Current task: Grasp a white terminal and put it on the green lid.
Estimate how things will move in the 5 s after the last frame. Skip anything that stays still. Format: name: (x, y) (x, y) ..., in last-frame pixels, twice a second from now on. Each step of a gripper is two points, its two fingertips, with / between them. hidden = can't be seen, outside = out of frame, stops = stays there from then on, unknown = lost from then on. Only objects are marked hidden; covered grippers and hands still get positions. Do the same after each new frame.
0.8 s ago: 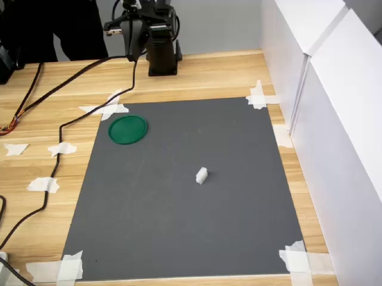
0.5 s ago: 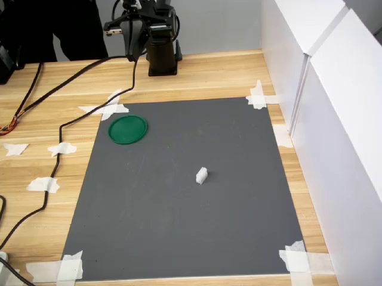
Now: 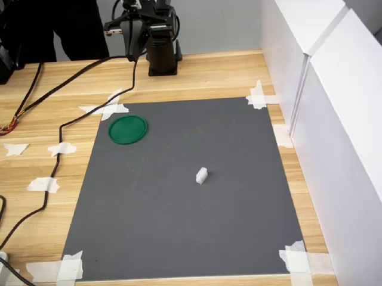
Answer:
white terminal: (202, 176) (202, 176) (202, 176) (202, 176) (202, 176) (202, 176) (202, 176) (202, 176) (202, 176) hidden (198, 168)
gripper: (133, 61)/(133, 61) (134, 67)/(134, 67) (130, 84)/(130, 84) (120, 101)/(120, 101) (128, 120)/(128, 120) (193, 119)/(166, 129) (216, 146)/(175, 155) (218, 164)/(180, 170) (215, 172)/(184, 177) (205, 177)/(192, 179) (201, 176)/(196, 176)

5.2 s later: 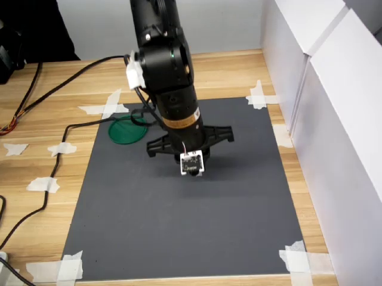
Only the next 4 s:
white terminal: (198, 168) (172, 118) (139, 100) (126, 114) (122, 123) (123, 127) stops
gripper: (200, 166)/(195, 167) (181, 114)/(176, 115) (141, 98)/(136, 98) (132, 114)/(127, 114) (127, 124)/(121, 124) (134, 124)/(114, 126) (124, 108)/(99, 108) (112, 72)/(112, 72) (121, 66)/(121, 66)

